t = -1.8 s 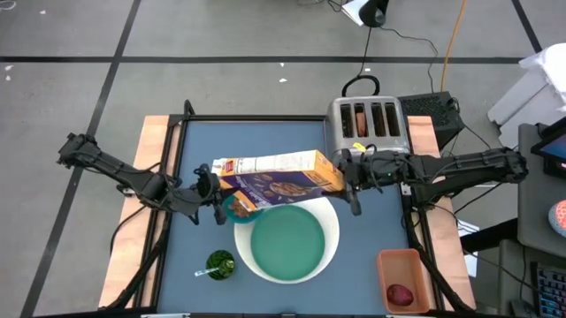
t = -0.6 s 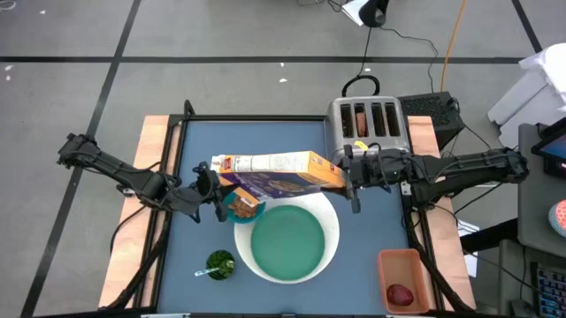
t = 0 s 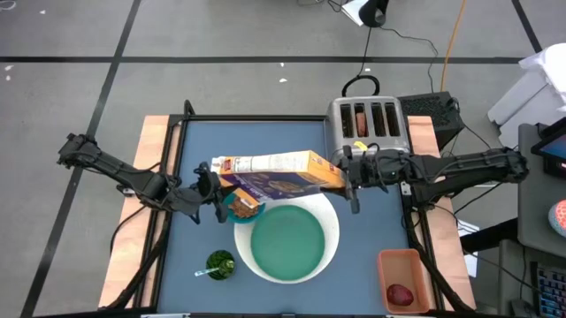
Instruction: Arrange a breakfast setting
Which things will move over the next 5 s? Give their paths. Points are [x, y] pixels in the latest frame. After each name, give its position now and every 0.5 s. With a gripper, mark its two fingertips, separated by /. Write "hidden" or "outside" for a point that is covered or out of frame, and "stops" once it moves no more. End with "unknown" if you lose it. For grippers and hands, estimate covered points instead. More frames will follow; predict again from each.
robot's left gripper: [240, 185]/[240, 185] [239, 183]/[239, 183] [239, 183]/[239, 183] [238, 187]/[238, 187] [239, 188]/[239, 188] [237, 183]/[237, 183] [237, 184]/[237, 184] [237, 184]/[237, 184] [240, 183]/[240, 183] [236, 179]/[237, 179] [237, 172]/[238, 173]

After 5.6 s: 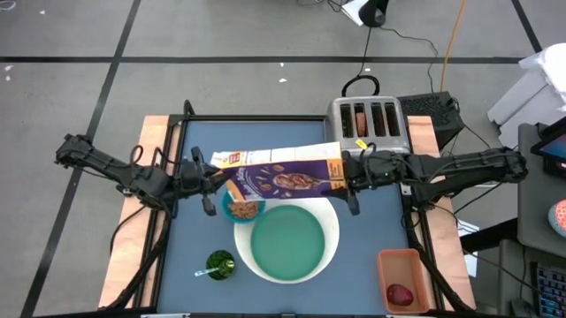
purple cereal box: [282, 173] [281, 172] [281, 169] [282, 168] [282, 167] [283, 167] [284, 165] [285, 160] [286, 155] [286, 148] [283, 145]
robot's left gripper: [236, 169]/[237, 170] [235, 164]/[237, 172] [227, 159]/[229, 168] [213, 156]/[214, 166] [201, 158]/[201, 168] [198, 181]/[194, 193] [205, 179]/[197, 202] [204, 179]/[196, 205] [217, 186]/[212, 209] [225, 181]/[224, 203] [241, 177]/[244, 200]
robot's right gripper: [320, 194]/[320, 184] [320, 193]/[319, 182] [320, 188]/[320, 178] [322, 187]/[322, 177] [322, 187]/[322, 176] [322, 187]/[322, 176] [322, 187]/[322, 176] [321, 185]/[321, 174] [321, 179]/[320, 168] [320, 174]/[319, 162] [308, 174]/[308, 162]

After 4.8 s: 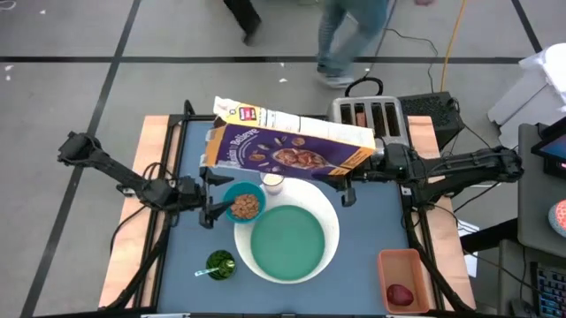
purple cereal box: [286, 144] [279, 146] [274, 153] [272, 153] [272, 153] [272, 152] [271, 151] [270, 150] [270, 148] [267, 145] [247, 128]
robot's left gripper: [233, 179]/[235, 202] [249, 171]/[253, 195] [250, 164]/[254, 190] [247, 161]/[249, 187] [237, 152]/[241, 179] [233, 147]/[238, 174] [232, 154]/[235, 170] [233, 155]/[235, 166] [233, 155]/[235, 166] [232, 154]/[234, 165] [211, 140]/[214, 150]
robot's right gripper: [314, 173]/[313, 161] [303, 175]/[303, 163] [298, 180]/[297, 168] [296, 182]/[295, 169] [295, 183]/[294, 171] [294, 184]/[293, 172] [294, 185]/[293, 173] [295, 184]/[293, 171] [295, 185]/[293, 170] [298, 193]/[295, 168] [320, 192]/[317, 164]

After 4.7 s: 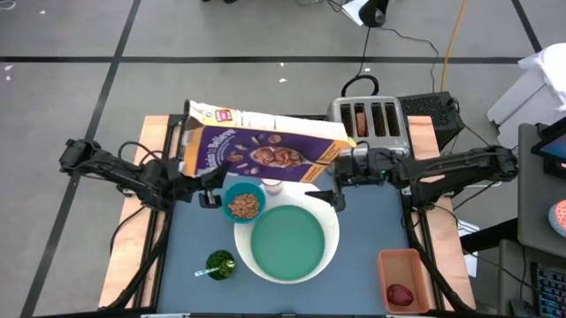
purple cereal box: [264, 143] [236, 117] [214, 108] [204, 109] [195, 117] [192, 123] stops
robot's left gripper: [226, 151]/[229, 161] [202, 129]/[206, 138] [190, 112]/[197, 117] [190, 112]/[197, 114] [182, 116]/[189, 116] [181, 122]/[188, 123] [182, 123]/[188, 124] [181, 124]/[188, 124] [177, 124]/[192, 125] [174, 124]/[196, 125] [173, 124]/[198, 126]
robot's right gripper: [306, 193]/[303, 166] [326, 191]/[323, 164] stops

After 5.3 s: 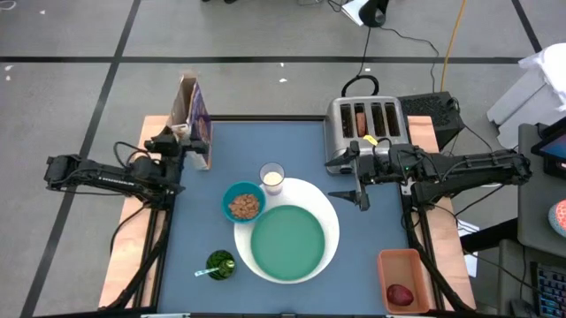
robot's left gripper: [171, 123]/[195, 124] [174, 120]/[198, 123] [165, 108]/[191, 110] [162, 99]/[188, 103] [170, 105]/[195, 115] [209, 148]/[222, 174] [229, 170]/[240, 197] [235, 177]/[246, 203] stops
robot's right gripper: [328, 192]/[325, 165] [328, 192]/[325, 165] [328, 192]/[325, 165] [328, 192]/[325, 165] [325, 171]/[330, 148] [337, 133]/[352, 116] [349, 113]/[369, 104] [351, 112]/[368, 108] [350, 117]/[367, 112] stops

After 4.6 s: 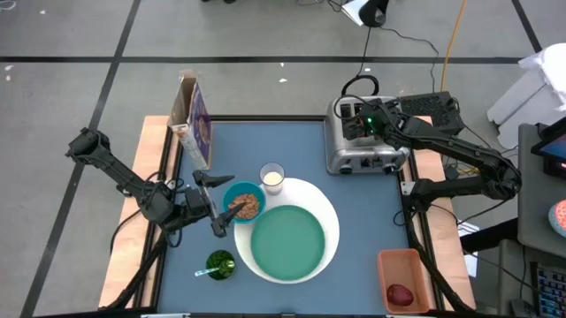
brown bagel: [361, 124] [361, 124] [361, 123] [361, 118] [362, 111] [343, 121] [323, 160] [303, 204] [291, 234] [291, 238] [289, 239]
robot's right gripper: [354, 117]/[367, 114] [354, 119]/[364, 116] [357, 119]/[363, 117] [357, 116]/[361, 115] [361, 105]/[365, 104] [345, 112]/[347, 110] [315, 159]/[316, 155] [298, 221]/[297, 216] [294, 241]/[292, 236] [292, 244]/[291, 239] [290, 244]/[289, 240]

